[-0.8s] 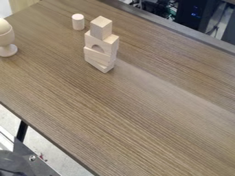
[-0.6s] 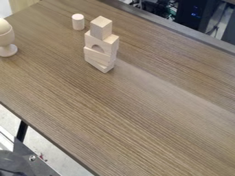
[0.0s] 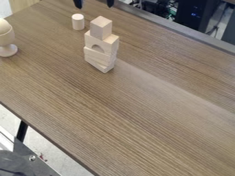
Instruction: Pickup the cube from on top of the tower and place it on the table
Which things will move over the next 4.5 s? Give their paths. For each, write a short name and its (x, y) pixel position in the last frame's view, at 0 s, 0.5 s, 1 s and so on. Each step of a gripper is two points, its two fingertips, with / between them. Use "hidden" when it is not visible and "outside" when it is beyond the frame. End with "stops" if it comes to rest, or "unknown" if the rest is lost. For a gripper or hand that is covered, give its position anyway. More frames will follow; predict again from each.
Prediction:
wooden cube: (101, 28) (101, 28) (101, 28) (101, 28) (101, 28) (99, 27) (94, 22) (94, 25) (94, 27) (95, 29)
black robot gripper: (80, 8)/(110, 7) (84, 15)/(114, 16) (89, 17)/(116, 27) (95, 16)/(121, 29) (93, 17)/(119, 29) (86, 16)/(110, 28) (86, 16)/(104, 25) (86, 20)/(104, 27) (86, 23)/(103, 29) (86, 26)/(103, 31)

